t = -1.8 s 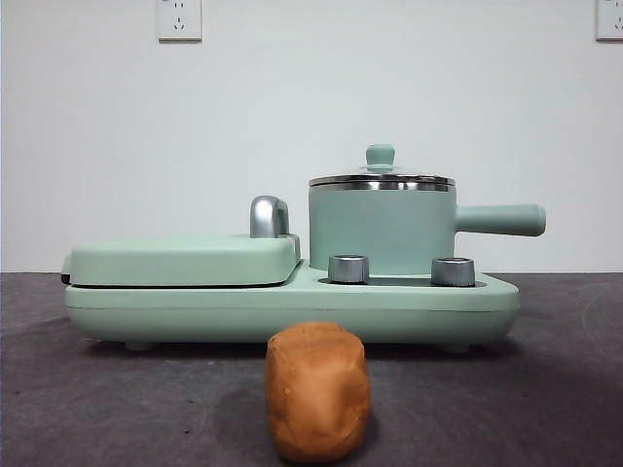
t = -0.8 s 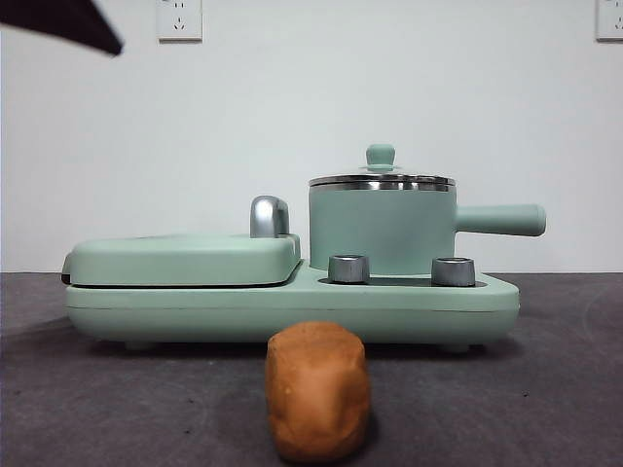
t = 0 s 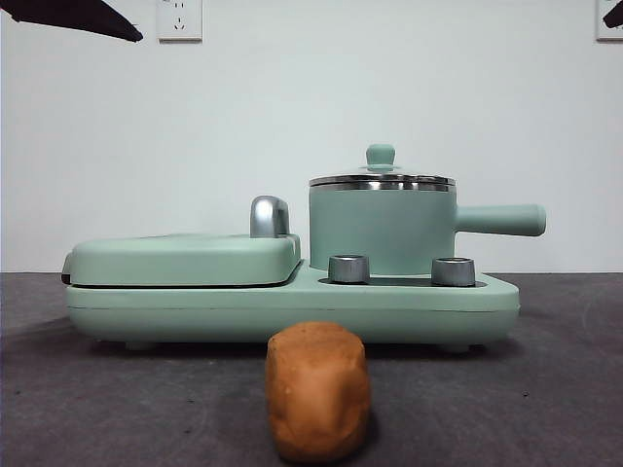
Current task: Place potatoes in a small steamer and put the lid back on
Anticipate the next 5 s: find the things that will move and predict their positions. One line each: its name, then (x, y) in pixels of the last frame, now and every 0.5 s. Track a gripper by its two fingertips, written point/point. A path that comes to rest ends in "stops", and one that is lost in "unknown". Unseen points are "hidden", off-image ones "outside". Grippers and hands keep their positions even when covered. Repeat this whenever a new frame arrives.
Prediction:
orange-brown potato: (318, 392) (318, 392) (318, 392) (318, 392) (318, 392) (318, 392) (318, 392) (318, 392) (318, 392) (318, 392) (329, 380)
glass lid with green knob: (382, 172) (382, 172) (382, 172) (382, 172) (382, 172) (383, 172) (377, 166) (286, 70) (187, 10) (152, 3) (147, 4)
left gripper: (136, 41)/(142, 37) (183, 42)/(210, 14) (247, 67)/(298, 24) (313, 123)/(372, 92) (356, 162)/(414, 152) (369, 164)/(403, 162) (364, 153)/(392, 150) (274, 50)/(303, 47) outside outside outside
right gripper: (603, 19)/(608, 27) (602, 19)/(608, 27) (602, 20)/(608, 28) (603, 21)/(609, 29) (602, 21)/(609, 29) (597, 20)/(603, 28) (599, 23)/(605, 31) (428, 15)/(503, 72) (296, 132)/(419, 187) (253, 310)/(398, 324) (273, 370)/(390, 356)

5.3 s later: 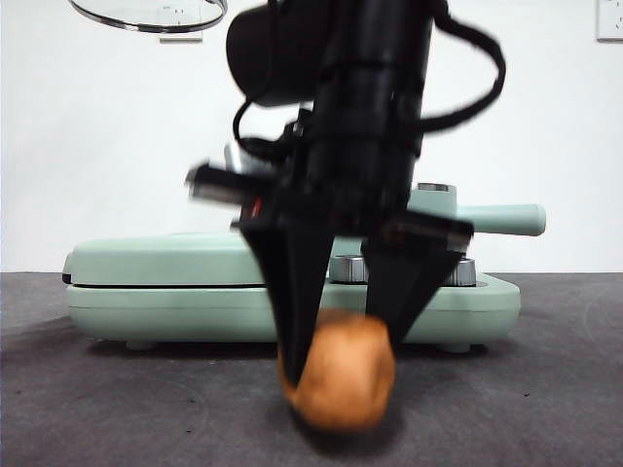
orange-brown potato: (337, 370) (364, 149) (391, 126) hidden hidden hidden hidden hidden hidden hidden hidden
glass lid with green knob: (147, 4) (147, 5) (147, 5) (147, 6) (147, 6) (147, 6) (185, 19) (262, 61) (339, 124) (369, 157) (378, 163)
left gripper: outside outside outside outside outside outside outside (248, 38)/(279, 35) (324, 108)/(354, 104) (356, 144)/(384, 141) (365, 152)/(393, 149)
right gripper: (293, 386)/(384, 358) (331, 157)/(397, 157) (365, 136)/(413, 139) (367, 206)/(406, 207) (362, 208)/(416, 214) (362, 133)/(421, 155) (395, 53)/(454, 74) outside outside outside outside

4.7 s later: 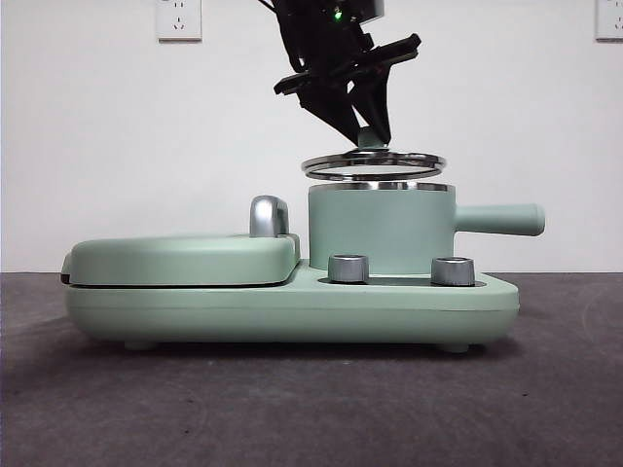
glass lid with green knob: (374, 161) (380, 165) (382, 170) stops
left gripper: (360, 147)/(388, 144) (367, 155)/(396, 153) (369, 161)/(397, 159) (371, 164)/(399, 162) (370, 165)/(399, 163) (366, 166)/(397, 164) (333, 114)/(388, 97) outside outside outside outside

